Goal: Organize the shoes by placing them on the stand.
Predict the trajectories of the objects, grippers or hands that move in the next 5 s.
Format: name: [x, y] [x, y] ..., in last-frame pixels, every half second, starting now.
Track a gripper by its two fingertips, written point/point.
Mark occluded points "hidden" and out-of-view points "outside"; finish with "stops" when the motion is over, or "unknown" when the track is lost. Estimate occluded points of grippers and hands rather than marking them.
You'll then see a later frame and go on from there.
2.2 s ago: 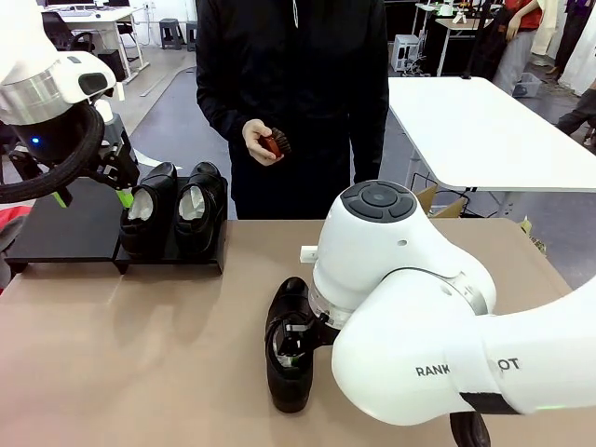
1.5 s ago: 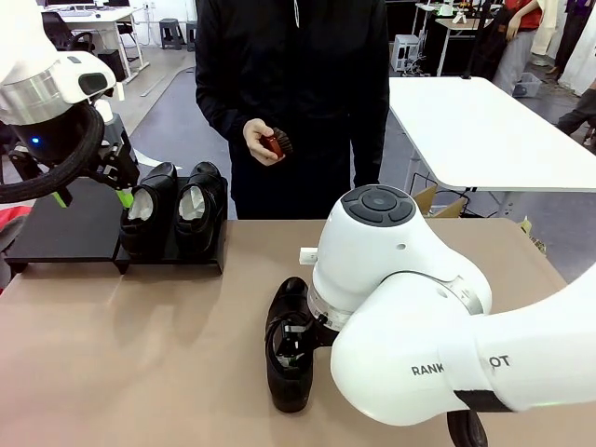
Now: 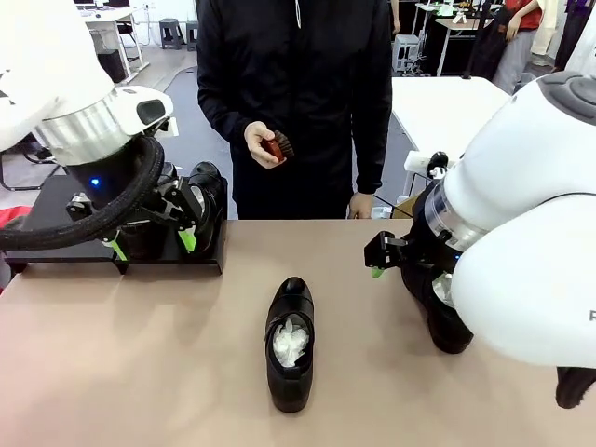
robot's left gripper: [191, 247]/[133, 254] [248, 321]/[191, 321] [281, 337]/[228, 333] [290, 358]/[239, 350] [298, 347]/[246, 341] [328, 334]/[272, 330] [342, 353]/[288, 348] [346, 352]/[292, 351] [346, 347]/[293, 346] [336, 345]/[294, 343] [325, 351]/[309, 350]
robot's right gripper: [430, 277]/[375, 271] [429, 277]/[374, 271] [429, 277]/[374, 271] [429, 277]/[374, 271] [429, 277]/[374, 271] [429, 277]/[374, 271] [429, 277]/[374, 271] [434, 277]/[379, 271] [476, 272]/[418, 261] [472, 275]/[414, 265] [472, 275]/[414, 265]

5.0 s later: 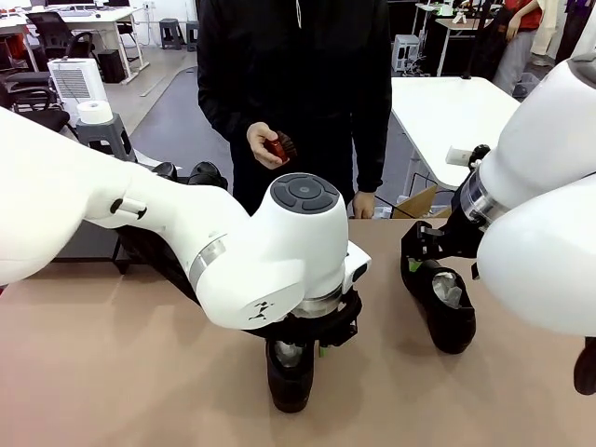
black leather shoe: [290, 345] [281, 333] [259, 311] [193, 256] [157, 224] [73, 178] [73, 181] [47, 176] [44, 174] [50, 191] [51, 197]
robot's left gripper: [325, 351]/[309, 350] [312, 351]/[310, 351] [283, 305]/[281, 305] [232, 265]/[229, 265] [159, 207]/[156, 207] [83, 179]/[81, 179] [88, 184]/[86, 184] [65, 186]/[63, 186] [52, 176]/[50, 176] [64, 197]/[62, 196] [64, 203]/[62, 202]

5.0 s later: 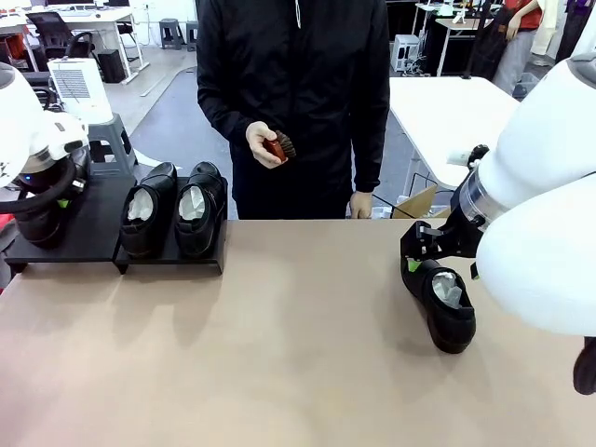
robot's left gripper: [64, 203]/[62, 202] [63, 206]/[61, 206] [66, 209]/[46, 207] [69, 199]/[26, 195] [65, 195]/[16, 193] [65, 194]/[15, 192] [71, 190]/[21, 188] [83, 189]/[33, 183] [70, 222]/[18, 215] stops
robot's right gripper: [471, 275]/[413, 265] [471, 275]/[413, 265] [471, 275]/[413, 265] [471, 275]/[413, 265] [471, 275]/[413, 265] [471, 275]/[413, 265] [471, 275]/[413, 265] [467, 283]/[409, 277] [448, 312]/[395, 312] [465, 296]/[413, 297] [455, 303]/[407, 306]

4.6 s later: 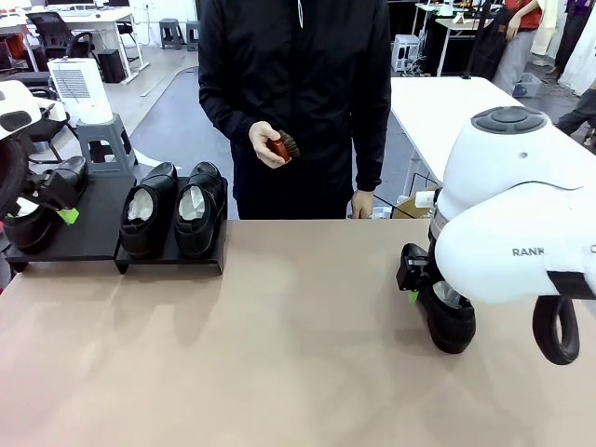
black leather shoe: [439, 299] [439, 299] [439, 299] [441, 299] [445, 300] [450, 301] [372, 318] [304, 360] [297, 364] [291, 367] [291, 367]
robot's right gripper: [464, 297]/[413, 298] [454, 304]/[406, 306] [450, 308]/[403, 310] [437, 306]/[407, 307] [433, 304]/[426, 305] [435, 303]/[433, 303] [346, 327]/[343, 327] [289, 369]/[287, 369] [281, 370]/[274, 370] [291, 357]/[256, 355] [306, 344]/[249, 336]

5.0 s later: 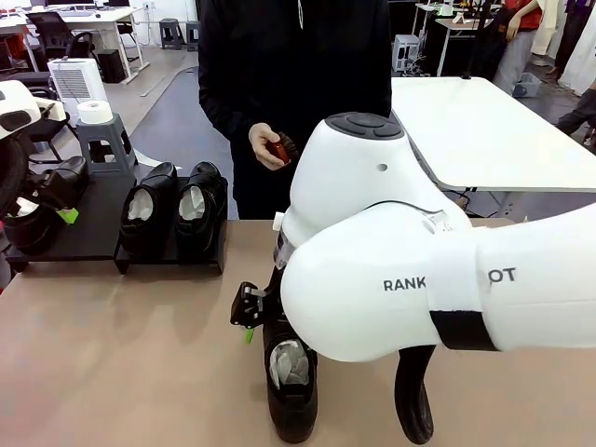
robot's left gripper: [71, 219]/[20, 211] [71, 219]/[20, 211] [71, 219]/[20, 211] [142, 287]/[88, 285] [167, 313]/[109, 315] [265, 380]/[200, 379] [290, 354]/[232, 361] [289, 371]/[233, 377] [285, 385]/[251, 388] [274, 384]/[268, 385] [276, 388]/[274, 388]
robot's right gripper: [306, 344]/[249, 336] [305, 350]/[249, 343] [309, 341]/[251, 335] [468, 284]/[409, 268] [512, 301]/[453, 280] [506, 297]/[447, 276] stops

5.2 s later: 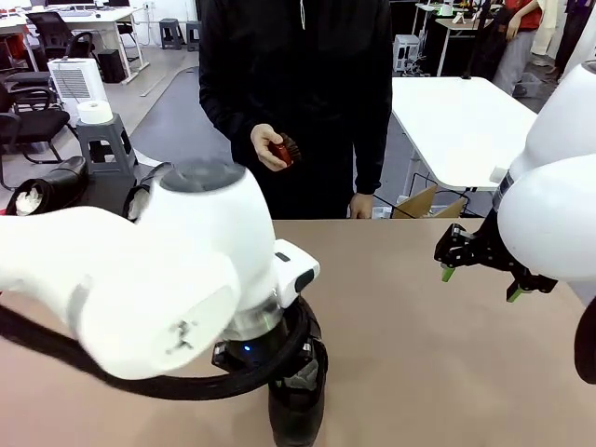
black leather shoe: [297, 371] [241, 304] [185, 238] [133, 182] [101, 170] [85, 161] [68, 159] [84, 174] [93, 185] [96, 194] [95, 200]
robot's left gripper: [277, 385]/[275, 385] [190, 344]/[188, 343] [198, 336]/[196, 335] [96, 197]/[93, 197] [78, 193]/[76, 193] [34, 168]/[32, 168] [49, 182]/[47, 182] [59, 196]/[57, 196] [71, 202]/[70, 202] [76, 211]/[74, 211] [75, 212]/[72, 212]

